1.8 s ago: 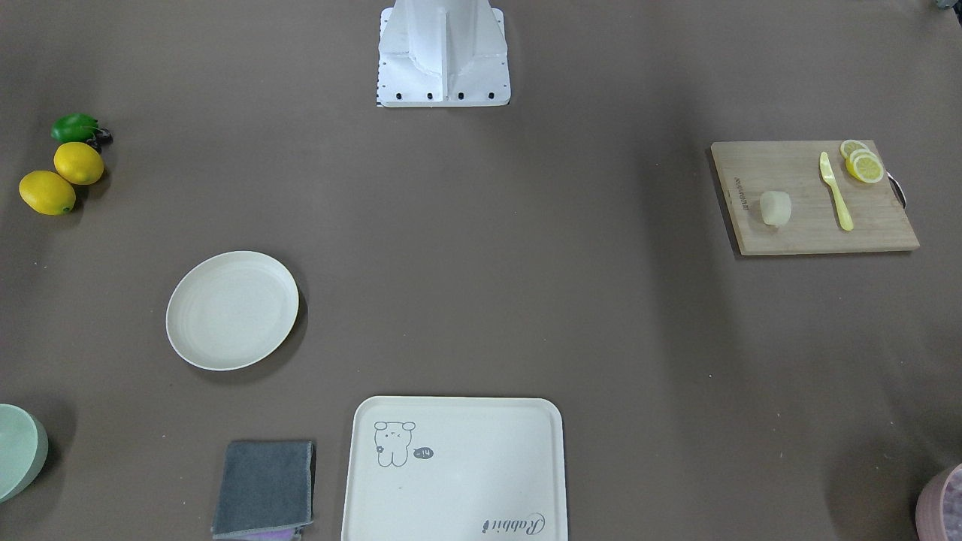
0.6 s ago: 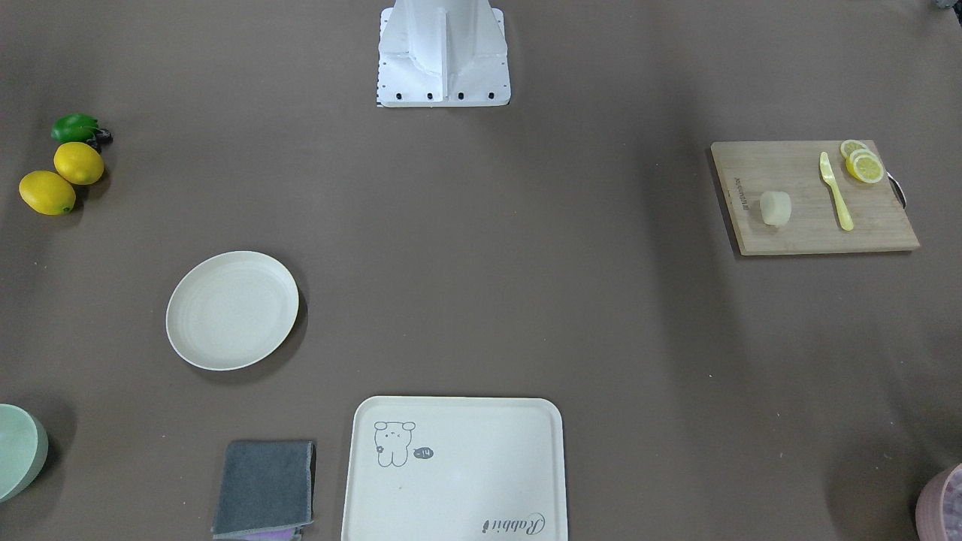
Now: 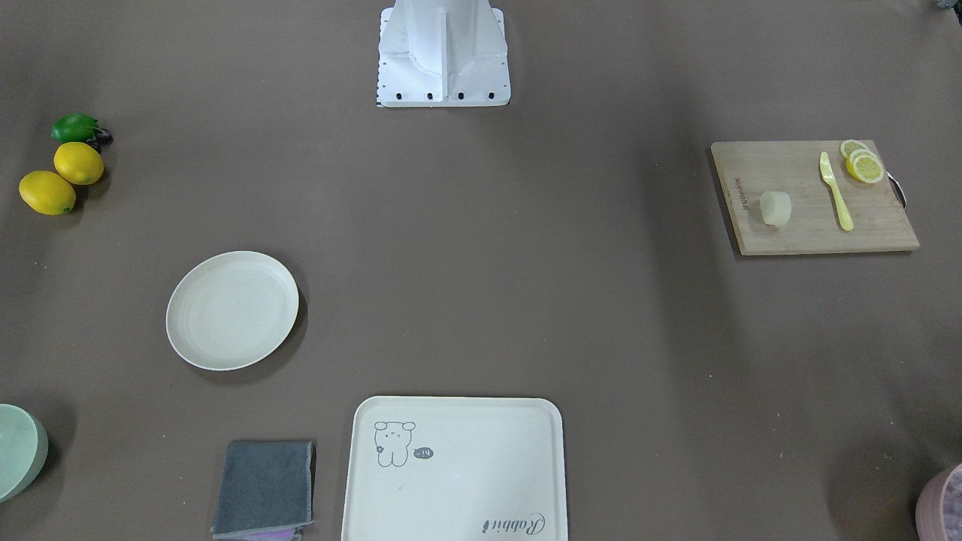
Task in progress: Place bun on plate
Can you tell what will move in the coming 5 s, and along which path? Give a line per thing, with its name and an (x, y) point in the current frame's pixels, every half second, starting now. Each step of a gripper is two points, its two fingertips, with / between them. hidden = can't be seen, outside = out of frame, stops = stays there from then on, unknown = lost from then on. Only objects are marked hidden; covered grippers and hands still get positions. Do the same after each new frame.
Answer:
round white plate: (231, 310) (231, 310) (231, 310) (231, 310) (231, 310) (231, 310) (231, 310) (233, 306) (241, 292) (260, 272) (310, 242)
robot's left gripper: outside outside outside outside outside outside outside outside outside outside outside/(916, 215)
robot's right gripper: outside outside outside outside (8, 258)/outside (147, 281)/(92, 285) (204, 282)/(152, 284) (205, 289)/(168, 290) (189, 291)/(184, 291) (189, 269)/(186, 269) (266, 233)/(264, 234)

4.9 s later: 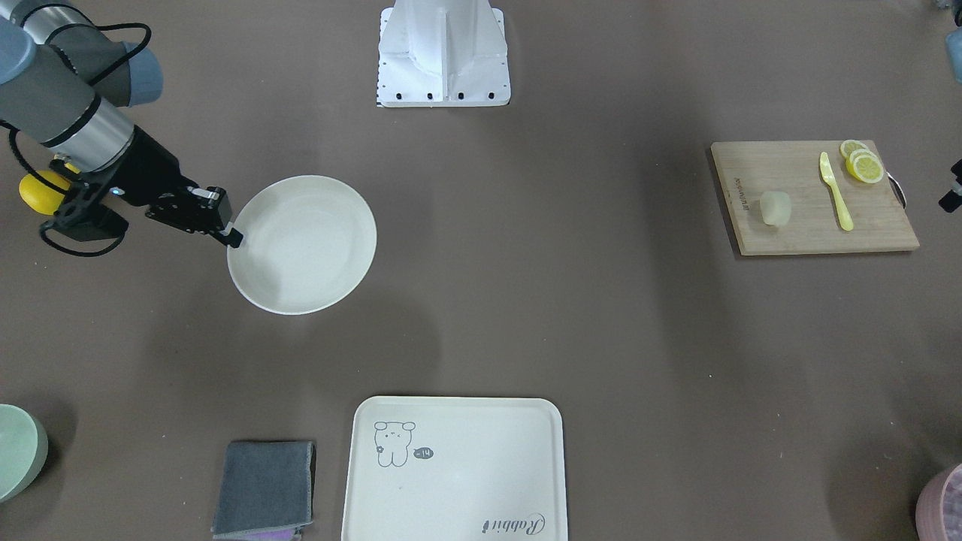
round white plate: (301, 245) (365, 226) (429, 208) (449, 217) (456, 236) (456, 247) (456, 252) (456, 256) stops
robot's left gripper: outside/(931, 212) (902, 241)/(851, 233) (865, 240)/(814, 236) (864, 224)/(814, 220) (844, 213)/(795, 208) (816, 204)/(769, 199) (813, 205)/(766, 200) (809, 206)/(762, 201) (806, 207)/(763, 203) (791, 208)/(757, 204) (779, 210)/(758, 207)
robot's right gripper: (251, 239)/(249, 239) (341, 210)/(339, 210) (382, 202)/(379, 203) (401, 215)/(399, 215) (402, 236)/(400, 236) (400, 245)/(397, 245) (411, 247)/(392, 248) (421, 247)/(380, 249) (402, 242)/(352, 242) (339, 245)/(288, 240) (255, 258)/(198, 250)

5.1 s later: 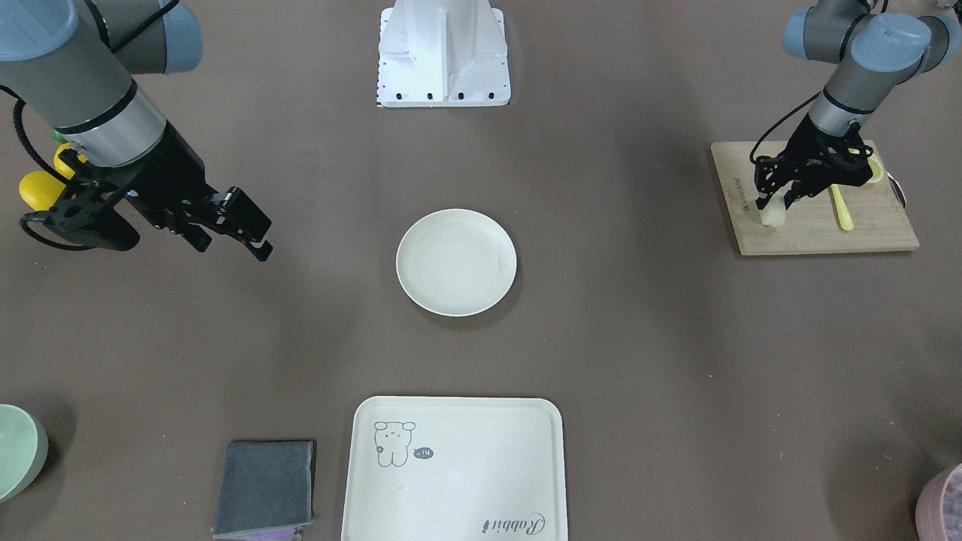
small white bun: (773, 209) (741, 215) (709, 221) (676, 228) (596, 234) (511, 240) (457, 245) (455, 249) stops
robot's left gripper: (778, 210)/(758, 207) (772, 210)/(758, 207) (758, 217)/(745, 215) (688, 228)/(673, 226) (558, 213)/(543, 213) (479, 222)/(464, 222) (461, 245)/(445, 246) (467, 250)/(444, 251) (486, 245)/(433, 245) (643, 295)/(582, 289) (810, 309)/(743, 309)
robot's right gripper: (240, 260)/(182, 251) (75, 241)/(4, 232) outside outside outside outside outside outside stops

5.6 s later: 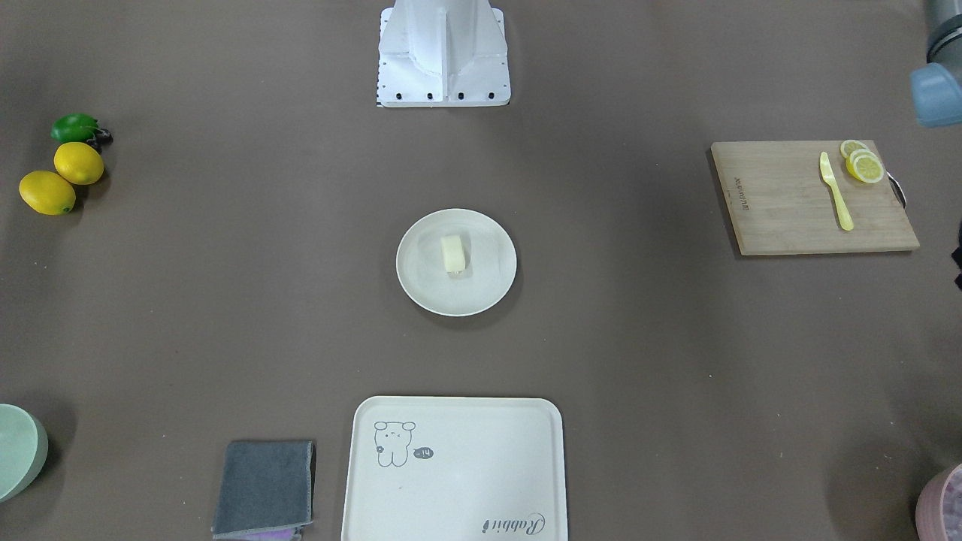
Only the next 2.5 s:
robot's left gripper: outside/(960, 289) outside outside outside stops

